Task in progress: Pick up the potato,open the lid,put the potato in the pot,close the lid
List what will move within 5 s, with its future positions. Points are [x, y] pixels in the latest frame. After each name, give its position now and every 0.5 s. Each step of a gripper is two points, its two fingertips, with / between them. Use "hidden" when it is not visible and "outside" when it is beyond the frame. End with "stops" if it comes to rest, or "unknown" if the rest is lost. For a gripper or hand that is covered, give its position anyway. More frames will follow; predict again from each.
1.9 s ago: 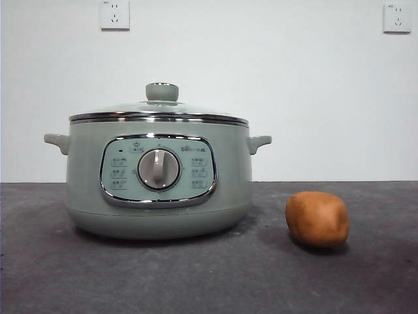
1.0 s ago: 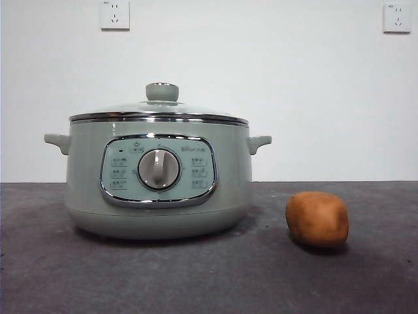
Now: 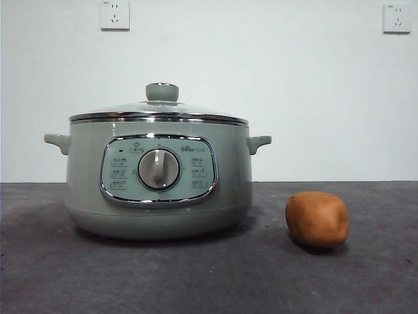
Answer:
orange-brown potato: [317, 219] [317, 219] [317, 219] [324, 220] [345, 147] [386, 103] [407, 74] [343, 70] [245, 67] hidden hidden
glass pot lid with knob: [159, 109] [159, 109] [159, 109] [159, 109] [159, 109] [159, 109] [157, 104] [114, 83] [32, 60] [5, 64] [8, 65]
left gripper: outside outside [0, 118]/[41, 92] [1, 112]/[59, 80] [95, 73]/[144, 44] [127, 87]/[166, 76] [145, 89]/[176, 88] [102, 61]/[133, 62] [24, 34]/[53, 39] [0, 40]/[23, 44] [1, 40]/[26, 44]
right gripper: outside outside [283, 196]/[361, 215] [293, 216]/[353, 222] [315, 147]/[375, 140] [360, 106]/[401, 101] [383, 78]/[417, 74] [318, 72]/[362, 70] [199, 97]/[241, 100] [150, 160]/[199, 167] [134, 124]/[200, 138]

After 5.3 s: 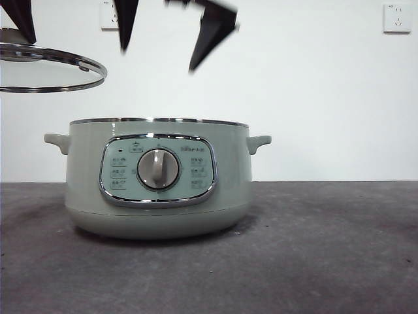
glass pot lid with knob: [14, 65] [77, 68] [132, 88] [151, 103] [157, 107] stops
left gripper: [2, 40]/[33, 44] [61, 42]/[98, 45] [120, 64]/[155, 66] [141, 84]/[175, 86] [146, 92]/[178, 92] [147, 94]/[179, 94] [139, 65]/[179, 55] [125, 31]/[173, 14] [114, 15]/[162, 0] outside outside
right gripper: [123, 52]/[191, 72] [231, 1]/[297, 17] [318, 0]/[384, 12] outside outside outside outside outside outside outside outside

